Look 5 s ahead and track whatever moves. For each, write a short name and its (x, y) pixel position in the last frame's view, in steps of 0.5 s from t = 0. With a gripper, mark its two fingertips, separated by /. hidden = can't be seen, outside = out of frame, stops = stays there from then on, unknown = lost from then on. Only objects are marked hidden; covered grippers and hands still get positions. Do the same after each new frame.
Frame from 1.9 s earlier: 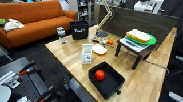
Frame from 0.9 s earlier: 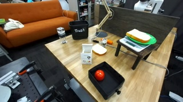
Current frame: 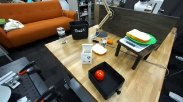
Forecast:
gripper: outside outside/(23, 1) outside/(23, 1) (52, 1)/(45, 4) (58, 3)/(50, 5) (58, 3)/(50, 6) (76, 9)/(69, 9) (88, 13)/(82, 12) (89, 13)/(83, 12) (107, 18)/(100, 16) (123, 28)/(116, 24)

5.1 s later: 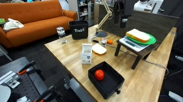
gripper: (123, 28)/(117, 23) (123, 27)/(117, 23) (134, 29)/(125, 25) (134, 36)/(128, 32) (134, 40)/(132, 39) (134, 40)/(134, 40) (137, 44)/(136, 44) (139, 43)/(139, 43) (139, 43)/(139, 43) (137, 46)/(137, 46) (138, 47)/(138, 47)

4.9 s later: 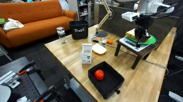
gripper: (138, 47)/(138, 47) (137, 47)/(137, 47) (137, 47)/(137, 47) (136, 47)/(136, 47) (135, 47)/(135, 47) (135, 47)/(135, 47) (136, 46)/(136, 46) (136, 42)/(136, 42) (135, 38)/(135, 38) (131, 39)/(130, 38) (132, 39)/(129, 38)

